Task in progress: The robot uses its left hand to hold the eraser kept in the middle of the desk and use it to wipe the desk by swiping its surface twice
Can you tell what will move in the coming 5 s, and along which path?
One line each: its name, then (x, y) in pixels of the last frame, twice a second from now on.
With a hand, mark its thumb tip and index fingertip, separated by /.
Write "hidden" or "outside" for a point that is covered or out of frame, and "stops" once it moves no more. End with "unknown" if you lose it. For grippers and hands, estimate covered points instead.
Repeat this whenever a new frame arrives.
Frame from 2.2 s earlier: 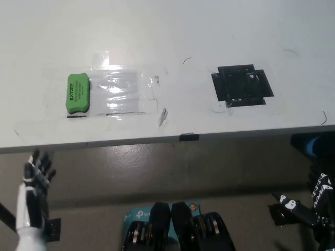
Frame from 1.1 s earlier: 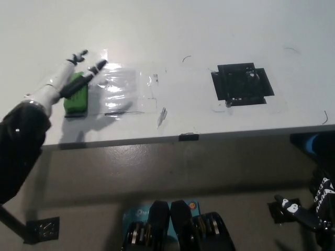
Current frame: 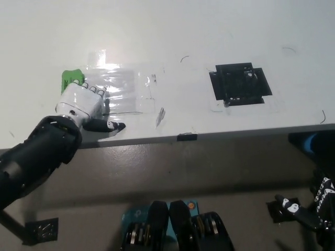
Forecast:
green whiteboard eraser: (73, 90) (74, 89) (74, 89) (75, 88) hidden hidden (76, 88) (80, 88) (80, 90) (113, 90) (173, 92)
left robot hand: (125, 125)/(105, 89) (124, 115)/(99, 80) (131, 122)/(104, 90) (133, 105)/(108, 69) (132, 90)/(107, 50) (117, 104)/(91, 68) (111, 115)/(84, 83) (119, 117)/(90, 88) (119, 116)/(90, 88) (153, 112)/(122, 87) (210, 124)/(183, 92)
right robot hand: (276, 197)/(317, 172) (282, 196)/(325, 172) (289, 199)/(333, 178) (291, 199)/(334, 180) (292, 200)/(334, 182) (292, 202)/(334, 184) (292, 203)/(334, 185) (293, 199)/(334, 182) (298, 198)/(334, 182) (299, 192)/(334, 177) (296, 187)/(334, 175)

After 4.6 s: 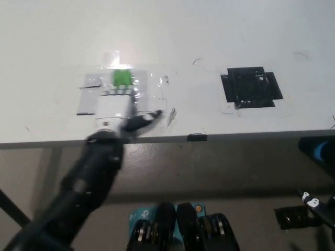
green whiteboard eraser: (122, 89) (186, 93) (214, 97) (219, 99) (200, 96) (149, 92) (108, 92) (95, 93) (90, 97) (86, 101) (85, 101)
left robot hand: (162, 112)/(130, 86) (222, 128)/(196, 94) (248, 139)/(226, 101) (252, 141)/(232, 103) (233, 133)/(210, 98) (185, 121)/(159, 92) (147, 116)/(117, 91) (135, 116)/(105, 93) (120, 93)/(89, 65) (95, 48)/(54, 19) (92, 103)/(65, 76)
right robot hand: (299, 190)/(334, 175) (296, 187)/(334, 175) (295, 183)/(333, 177) (295, 183)/(334, 176) (299, 183)/(334, 174) (303, 183)/(334, 173) (305, 185)/(334, 175) (307, 188)/(334, 177) (309, 191)/(334, 179) (309, 196)/(334, 182) (309, 196)/(334, 183)

